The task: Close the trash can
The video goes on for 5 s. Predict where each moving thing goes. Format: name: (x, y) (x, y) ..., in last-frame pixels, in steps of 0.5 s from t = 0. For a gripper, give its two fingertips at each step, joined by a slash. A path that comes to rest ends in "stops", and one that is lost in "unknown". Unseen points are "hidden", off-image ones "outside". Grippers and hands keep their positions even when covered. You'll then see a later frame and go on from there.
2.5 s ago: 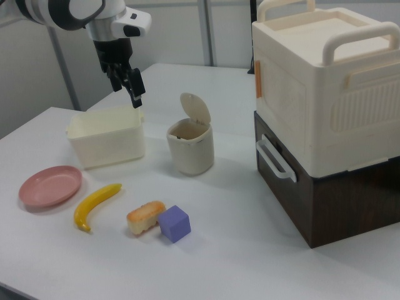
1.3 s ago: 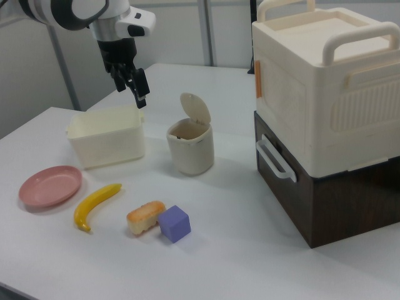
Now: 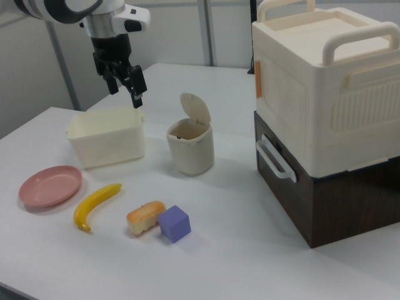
white trash can lid: (196, 109) (196, 109) (196, 109) (196, 109) (196, 109) (196, 109) (196, 109) (195, 109) (195, 109) (193, 112) (190, 115)
gripper: (138, 106)/(116, 94) (137, 105)/(115, 93) (137, 104)/(117, 94) (148, 107)/(144, 106) (180, 97)/(180, 97) (188, 78)/(188, 78) (197, 85)/(196, 85) (200, 89)/(200, 89) (201, 95)/(201, 95) (197, 95)/(197, 95) (192, 105)/(192, 105)

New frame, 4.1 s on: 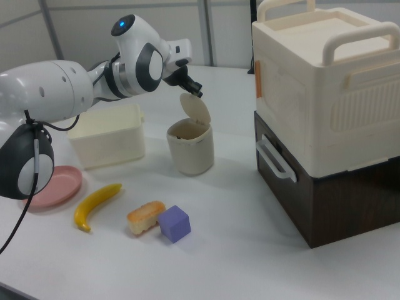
white trash can lid: (195, 109) (192, 112) (189, 116) (188, 121) (189, 128) stops
gripper: (201, 96)/(200, 96) (197, 95)/(196, 95) (191, 106)/(191, 106) (190, 118)/(190, 118) (188, 125)/(188, 125) (187, 129)/(187, 128) (188, 130)/(187, 130) (192, 123)/(192, 123) (160, 104)/(160, 104) (114, 96)/(113, 96) (122, 106)/(102, 100)

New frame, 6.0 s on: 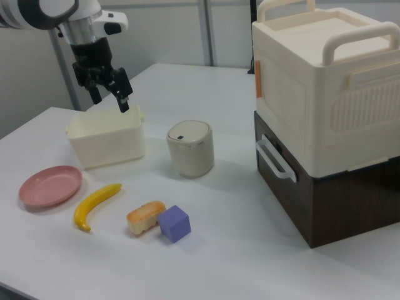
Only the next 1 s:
gripper: (125, 111)/(100, 103) (129, 97)/(105, 89) (127, 98)/(104, 90)

